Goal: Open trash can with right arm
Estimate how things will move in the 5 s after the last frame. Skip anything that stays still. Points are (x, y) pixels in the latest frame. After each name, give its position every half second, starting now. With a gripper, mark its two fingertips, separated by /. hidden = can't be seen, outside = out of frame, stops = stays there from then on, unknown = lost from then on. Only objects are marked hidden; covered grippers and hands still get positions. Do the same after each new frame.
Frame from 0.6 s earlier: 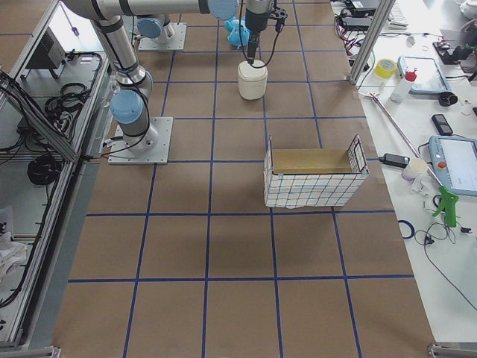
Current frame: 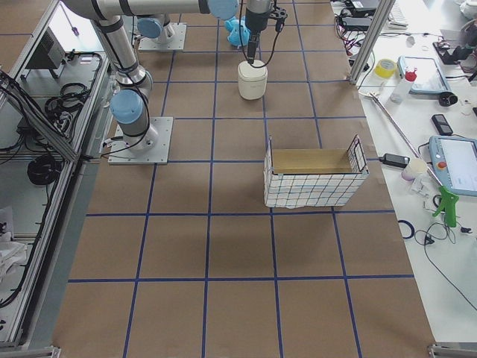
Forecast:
black robot gripper: (250, 64)/(251, 62) (251, 64)/(251, 62) (251, 64)/(252, 61) (252, 63)/(252, 61) (252, 63)/(253, 60) (253, 62)/(253, 60) (255, 62)/(256, 60) (258, 61)/(259, 59) (259, 64)/(259, 62) (257, 70)/(258, 69) (256, 74)/(257, 72)

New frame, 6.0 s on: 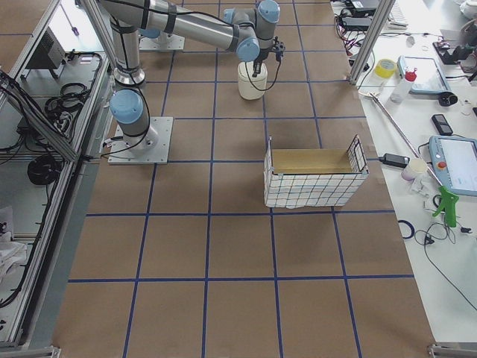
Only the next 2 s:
black robot gripper: (255, 77)/(256, 75) (258, 73)/(259, 72) (261, 70)/(262, 69) (255, 68)/(256, 67) (247, 67)/(248, 66)

